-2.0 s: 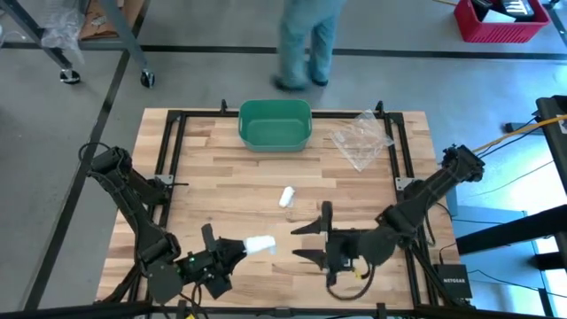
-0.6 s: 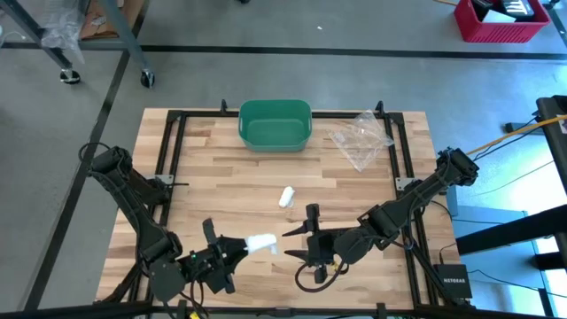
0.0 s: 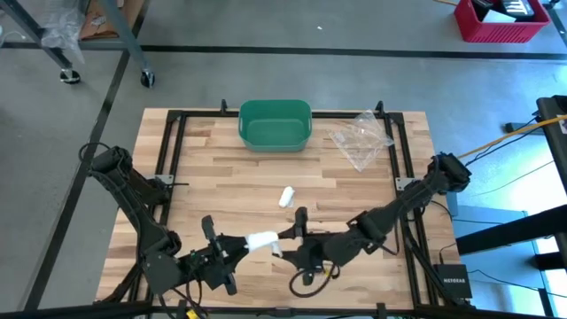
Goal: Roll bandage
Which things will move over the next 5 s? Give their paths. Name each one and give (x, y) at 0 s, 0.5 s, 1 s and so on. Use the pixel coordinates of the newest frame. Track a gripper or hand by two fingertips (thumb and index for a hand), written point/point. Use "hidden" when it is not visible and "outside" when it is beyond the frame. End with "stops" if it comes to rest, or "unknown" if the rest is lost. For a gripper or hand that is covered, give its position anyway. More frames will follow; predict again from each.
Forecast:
white bandage roll: (262, 240) (263, 239) (264, 242) (264, 245) (265, 246) (267, 247) (266, 251) (262, 258) stops
robot's left gripper: (255, 240)/(256, 243) (257, 239)/(258, 242) (259, 243)/(260, 246) (259, 243)/(260, 247) (260, 244)/(261, 247) (261, 246)/(262, 250) (261, 248)/(261, 252) (256, 256)/(257, 259) stops
robot's right gripper: (273, 254)/(271, 239) (273, 261)/(271, 246) (271, 252)/(271, 240) (282, 261)/(283, 250) (274, 253)/(273, 248) (270, 248)/(270, 242) (269, 253)/(268, 240) (266, 263)/(262, 247) (267, 266)/(262, 250) (263, 261)/(259, 245) (265, 264)/(262, 250)

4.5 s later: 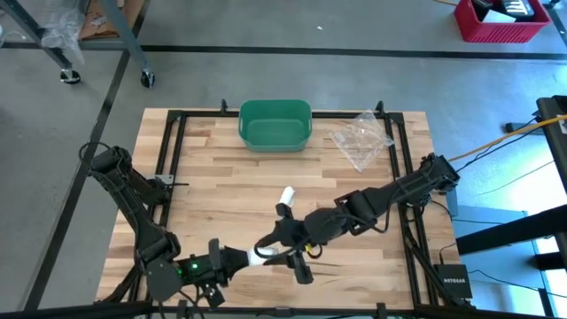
white bandage roll: (262, 256) (263, 255) (263, 255) (265, 255) (281, 233) (282, 224) stops
robot's left gripper: (256, 258)/(256, 259) (256, 259)/(256, 260) (260, 255)/(260, 255) (251, 254)/(252, 258) (240, 249)/(242, 256) (254, 229)/(255, 237) (250, 235)/(251, 242) (253, 238)/(253, 246) (257, 232)/(257, 240) (260, 219)/(261, 226) (260, 213)/(261, 220)
robot's right gripper: (263, 261)/(259, 245) (265, 264)/(262, 250) (267, 262)/(265, 255) (267, 261)/(266, 257) (287, 232)/(287, 228) (281, 226)/(281, 223) (281, 227)/(281, 224) (281, 230)/(282, 218) (306, 207)/(308, 189) (343, 166)/(354, 156) (347, 165)/(354, 159)

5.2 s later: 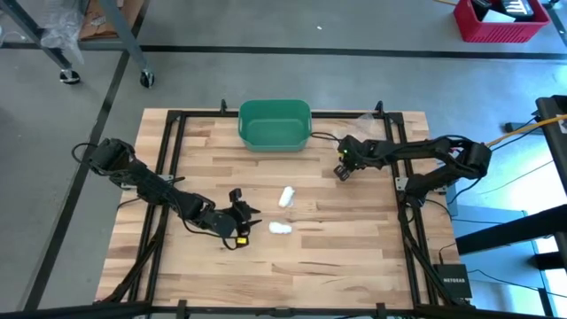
white bandage roll: (281, 228) (281, 228) (281, 228) (281, 228) (281, 228) (281, 233) (280, 238) stops
clear plastic bag: (361, 141) (330, 166) (299, 192) (283, 204) (284, 212) (299, 228) stops
robot's left gripper: (260, 212)/(261, 220) (264, 212)/(264, 220) (271, 206)/(271, 215) (278, 215)/(277, 223) (277, 211)/(276, 217) (277, 218)/(277, 218) (274, 217)/(274, 217) (274, 217)/(274, 217) (274, 216)/(274, 217) (286, 206)/(286, 215) (296, 206)/(297, 215)
robot's right gripper: (348, 165)/(350, 164) (333, 185)/(333, 185) (307, 210)/(307, 210) (289, 222)/(289, 222) (286, 226)/(286, 226) (292, 231)/(291, 231) (318, 219)/(316, 206) (299, 223)/(300, 206) (299, 216)/(299, 214) stops

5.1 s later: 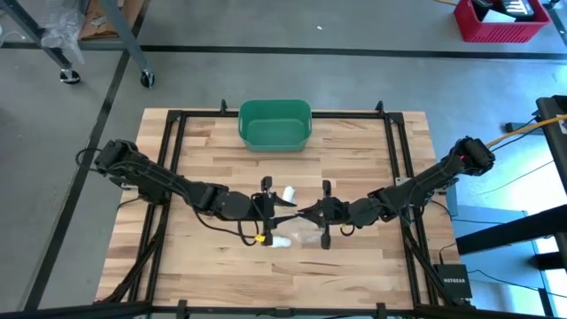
robot's left gripper: (296, 206)/(297, 215) (296, 210)/(296, 210) (293, 211)/(293, 211) (282, 214)/(282, 215) (261, 214)/(261, 215) (259, 214)/(259, 216) (258, 212)/(257, 224) (270, 202)/(269, 213) (277, 206)/(277, 216) stops

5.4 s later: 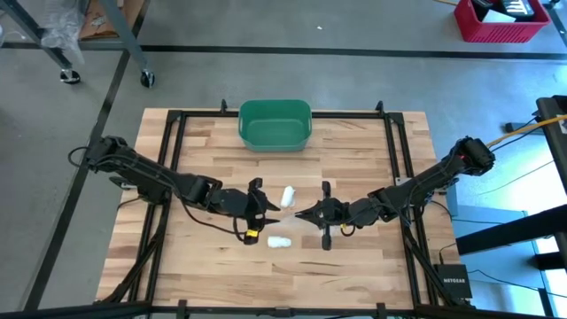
clear plastic bag: (298, 225) (299, 225) (300, 225) (301, 225) (299, 224) (296, 222) (290, 217) (284, 212) (270, 199) (253, 185) (252, 184)
robot's left gripper: (280, 210)/(279, 220) (279, 209)/(279, 218) (282, 210)/(281, 220) (280, 209)/(280, 219) (281, 206)/(280, 216) (281, 205)/(281, 214) (279, 217)/(278, 226) (274, 215)/(274, 216) (240, 191)/(240, 191) (234, 185)/(234, 185) (233, 186)/(233, 186)
robot's right gripper: (296, 216)/(296, 215) (296, 216)/(296, 215) (295, 216)/(296, 215) (295, 216)/(296, 215) (295, 216)/(295, 215) (294, 220)/(294, 219) (289, 218)/(289, 217) (289, 218)/(289, 218) (290, 214)/(290, 201) (248, 214)/(247, 201) (245, 198)/(244, 190)

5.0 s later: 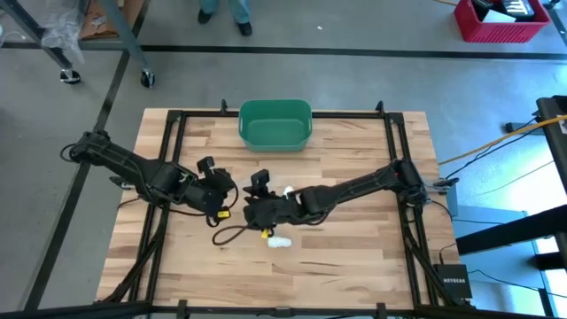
white bandage roll: (279, 242) (279, 242) (279, 242) (279, 242) (279, 242) hidden hidden (279, 242) (277, 244) (264, 231) (250, 218)
clear plastic bag: (252, 184) (251, 184) (248, 189) (240, 200) (235, 208) stops
hand on the right: outside outside outside (218, 18)/(222, 23) (177, 60)/(183, 65) (144, 77)/(152, 82) (105, 82)/(109, 90) (73, 86)/(72, 96) outside outside outside
robot's left gripper: (233, 186)/(233, 186) (233, 188)/(233, 188) (233, 185)/(233, 185) (230, 183)/(230, 183) (230, 193)/(230, 193) (230, 193)/(230, 193) (229, 193)/(230, 193) (229, 195)/(229, 195) stops
robot's right gripper: (245, 198)/(244, 190) (242, 198)/(240, 189) (244, 202)/(242, 193) (242, 226)/(240, 217) (242, 222)/(240, 212) (257, 232)/(254, 217) (294, 252)/(290, 238) (284, 253)/(284, 239) (281, 249)/(281, 240) (273, 235)/(273, 232) (252, 215)/(253, 212)

